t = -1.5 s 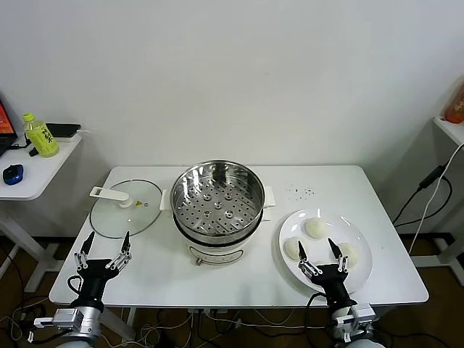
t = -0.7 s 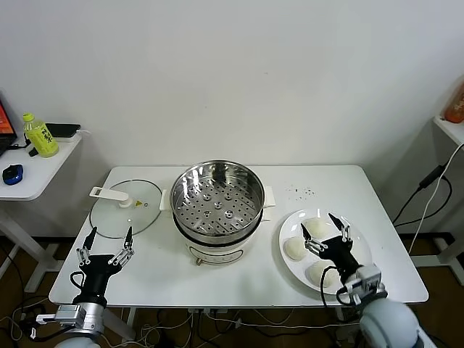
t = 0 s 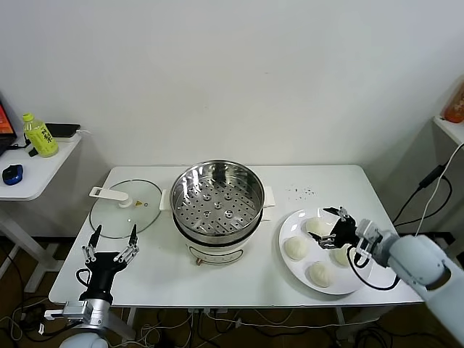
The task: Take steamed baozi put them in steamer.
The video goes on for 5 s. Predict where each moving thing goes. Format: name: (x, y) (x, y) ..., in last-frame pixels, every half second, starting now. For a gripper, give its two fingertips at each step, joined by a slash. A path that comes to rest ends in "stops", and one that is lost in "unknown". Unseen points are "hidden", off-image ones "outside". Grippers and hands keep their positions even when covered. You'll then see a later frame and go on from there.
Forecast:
white baozi: (316, 228) (316, 228) (316, 228) (316, 228) (316, 228) (315, 228) (314, 228) (315, 227) (310, 215) (297, 190) (271, 171)
robot's left gripper: (101, 226)/(135, 225) (105, 227)/(139, 227) (104, 226)/(138, 226) (104, 226)/(138, 226) (103, 226)/(137, 226) (102, 228)/(136, 227) (101, 231)/(135, 230) (101, 234)/(135, 233) (100, 235)/(134, 234) stops
robot's right gripper: (324, 207)/(311, 231) (310, 199)/(305, 224) (315, 199)/(317, 224) (315, 201)/(319, 225) (314, 210)/(320, 233) (313, 215)/(318, 237) (314, 216)/(319, 238) (314, 218)/(318, 235) (310, 208)/(315, 225) (291, 176)/(300, 194) (256, 140)/(269, 157)

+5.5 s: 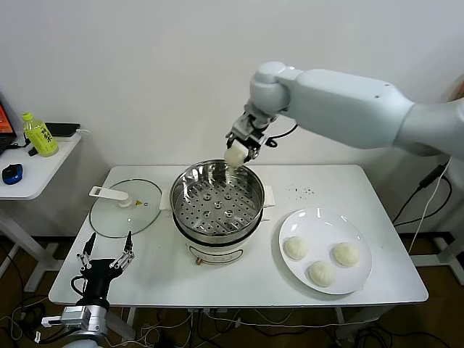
white baozi: (235, 157) (227, 168) (220, 178) (218, 182) stops
robot's right gripper: (223, 155)/(240, 168) (217, 169)/(234, 180) (212, 174)/(229, 184) (209, 177)/(227, 187) (208, 175)/(231, 187) (223, 156)/(245, 173) (271, 153)/(287, 177) (304, 182)/(316, 208) (301, 218)/(310, 243) (297, 229)/(305, 254) (292, 233)/(299, 258)

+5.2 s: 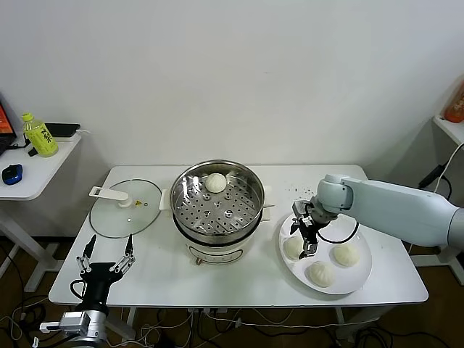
white baozi: (295, 248) (296, 245) (297, 241) (298, 237) (290, 194) (255, 177) (216, 178) (196, 194) (192, 203) (193, 206) (193, 207)
robot's left gripper: (95, 235)/(130, 234) (95, 235)/(130, 234) (96, 233)/(131, 232) (95, 231)/(130, 230) (97, 229)/(132, 228) (91, 229)/(127, 228) stops
robot's right gripper: (292, 234)/(299, 258) (292, 236)/(299, 260) (292, 238)/(298, 258) (294, 221)/(300, 243) (287, 173)/(292, 195) (245, 159)/(250, 181) (205, 171)/(210, 191) (191, 188)/(195, 208) (189, 193)/(194, 213) (190, 192)/(195, 215) (205, 177)/(211, 201)

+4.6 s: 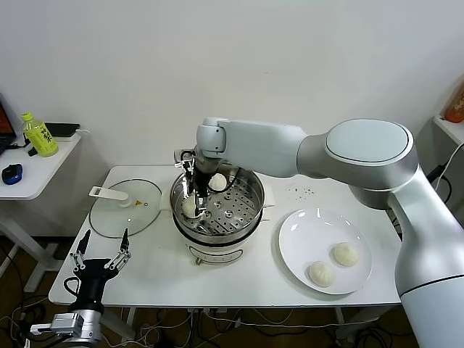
white baozi: (321, 273) (321, 273) (321, 273) (321, 273) (321, 273) (321, 273) (321, 273) (321, 273) (320, 273) (320, 272) (317, 262)
robot's left gripper: (89, 230)/(125, 229) (89, 230)/(126, 229) (89, 232)/(126, 231) (91, 233)/(128, 232) (92, 234)/(129, 233) (94, 238)/(130, 236) stops
robot's right gripper: (191, 190)/(196, 213) (215, 170)/(223, 194) (280, 167)/(293, 192) (321, 207)/(336, 233) (327, 244)/(341, 272) (321, 255)/(334, 282) (315, 256)/(328, 282) (316, 257)/(328, 284) (317, 261)/(327, 285) (317, 263)/(327, 284) (313, 251)/(322, 271)

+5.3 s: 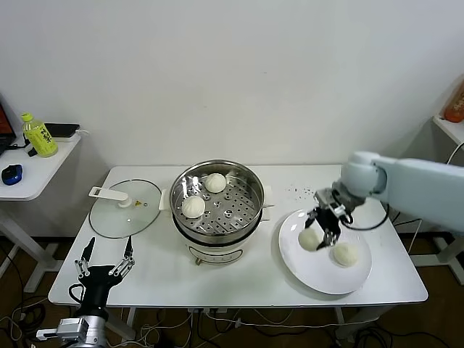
white baozi: (311, 239) (281, 189) (239, 182) (232, 196) (225, 210) (220, 221) stops
robot's left gripper: (93, 238)/(129, 236) (90, 239)/(126, 237) (85, 239)/(122, 236) (85, 238)/(122, 236) (86, 240)/(123, 237) (87, 240)/(124, 238) (87, 240)/(124, 237) (88, 239)/(124, 236) (88, 234)/(125, 231) (92, 228)/(129, 226) (92, 227)/(129, 225)
robot's right gripper: (304, 222)/(316, 242) (268, 178)/(286, 195) (225, 179)/(247, 190) (207, 200)/(228, 208) (208, 213)/(229, 221) (211, 218)/(232, 226) (209, 217)/(237, 227) (213, 199)/(240, 211) (231, 162)/(256, 179) (297, 162)/(317, 186) (337, 199)/(348, 226)

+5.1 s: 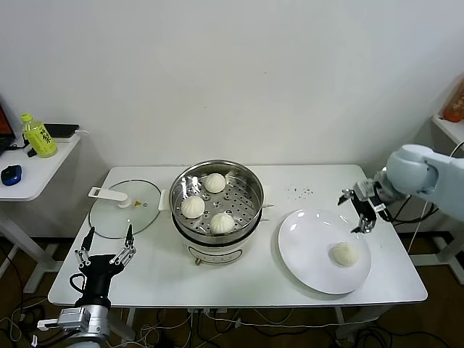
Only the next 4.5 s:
white baozi: (346, 254) (346, 254) (346, 254) (346, 254) (345, 253) (345, 253) (339, 238) (321, 201) (288, 168) (253, 165)
robot's right gripper: (341, 206)/(352, 234) (351, 231)/(362, 258) (352, 241)/(361, 267) (344, 240)/(352, 266) (343, 241)/(350, 267) (342, 244)/(348, 265) (338, 233)/(344, 254) (319, 192)/(325, 213) (286, 154)/(292, 175) (247, 153)/(253, 174)

